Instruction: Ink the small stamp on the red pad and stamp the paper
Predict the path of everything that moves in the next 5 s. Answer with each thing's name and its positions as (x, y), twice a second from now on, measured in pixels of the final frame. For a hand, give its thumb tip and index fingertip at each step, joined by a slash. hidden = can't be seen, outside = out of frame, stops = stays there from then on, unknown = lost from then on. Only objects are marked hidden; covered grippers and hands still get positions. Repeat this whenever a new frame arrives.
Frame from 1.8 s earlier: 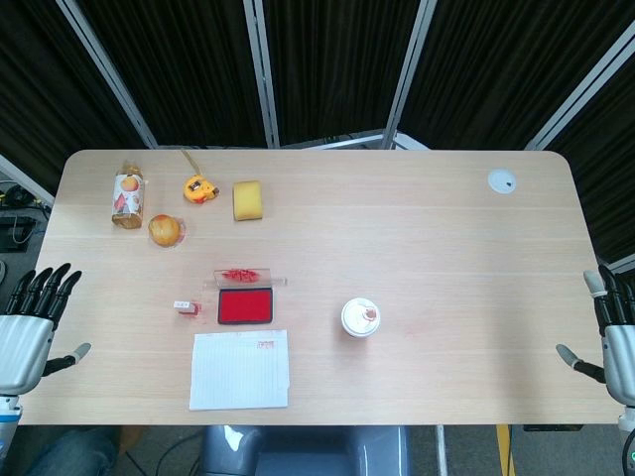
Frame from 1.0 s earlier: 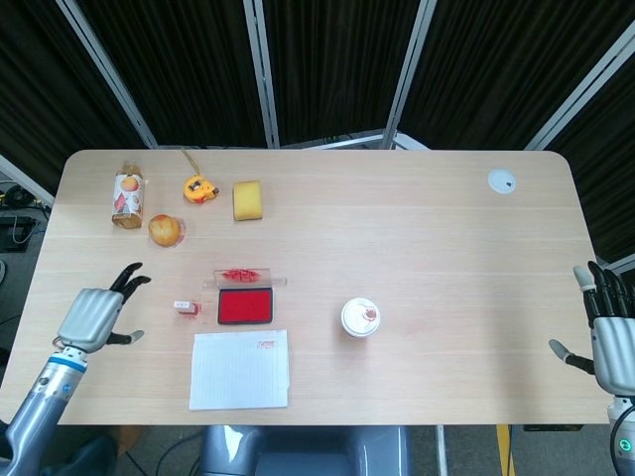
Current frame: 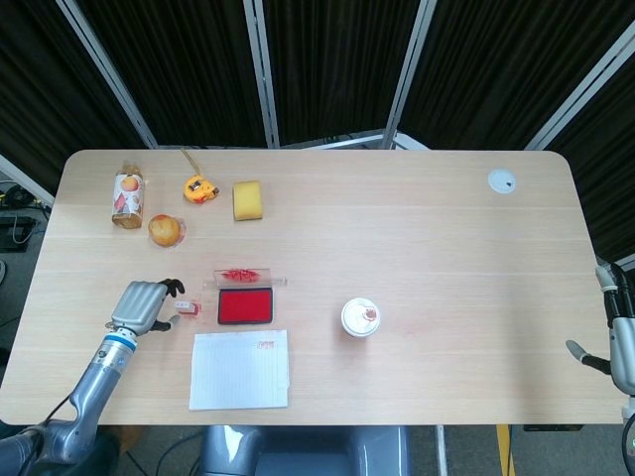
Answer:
small white and red stamp: (186, 307) (186, 307) (186, 307) (187, 307) (203, 302) (231, 297) (236, 301) (238, 303) (240, 303) (238, 305) (239, 317)
left robot hand: (179, 317)/(184, 292) (184, 314)/(189, 295) (188, 310)/(189, 297) (189, 310)/(189, 300) (203, 305)/(203, 295) (234, 301)/(236, 289) (240, 306)/(241, 294) (242, 307)/(244, 295) (244, 307)/(245, 296) (242, 308)/(243, 296) (243, 321)/(244, 309)
right robot hand: (568, 342)/(598, 268) (567, 341)/(597, 267) (569, 339)/(598, 267) (569, 339)/(598, 267) (571, 338)/(602, 266) (578, 336)/(613, 264) (584, 335)/(621, 263) stops

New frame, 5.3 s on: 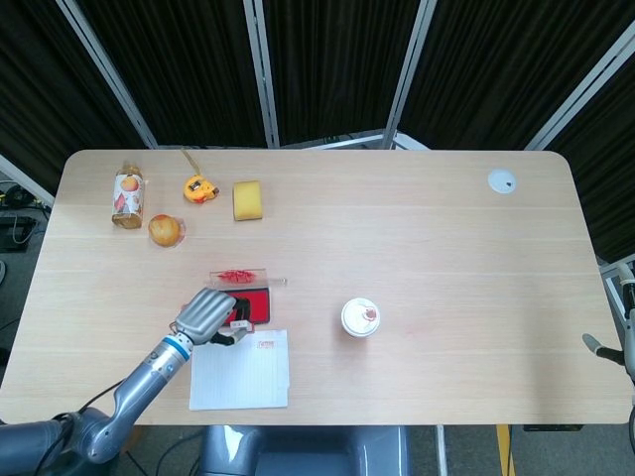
small white and red stamp: (241, 326) (233, 340) (237, 343) (242, 343) (241, 343) (241, 343) (240, 343) (231, 333) (212, 308) (180, 303) (173, 307)
left robot hand: (244, 331)/(246, 318) (236, 344)/(238, 332) (240, 347)/(241, 336) (245, 348)/(247, 336) (244, 348)/(246, 336) (244, 348)/(246, 336) (243, 348)/(245, 336) (234, 337)/(236, 326) (215, 313)/(215, 301) (184, 308)/(183, 296) (175, 312)/(176, 301)

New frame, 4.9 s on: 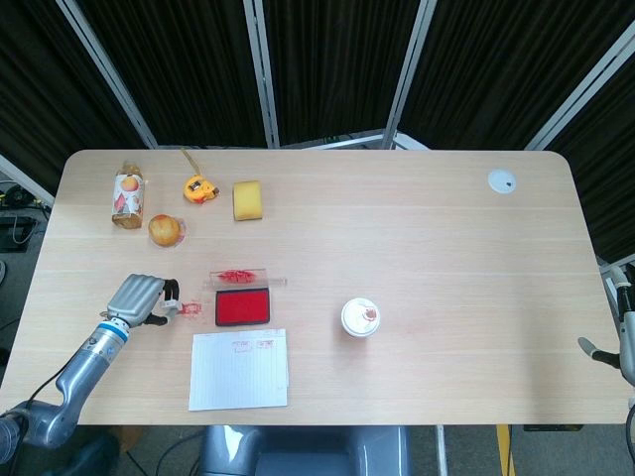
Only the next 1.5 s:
left robot hand: (176, 310)/(176, 299) (175, 316)/(177, 305) (172, 327)/(180, 295) (138, 316)/(133, 247)
right robot hand: (579, 339)/(615, 269) (580, 339)/(615, 269) (578, 340)/(613, 269) (570, 342)/(602, 267)

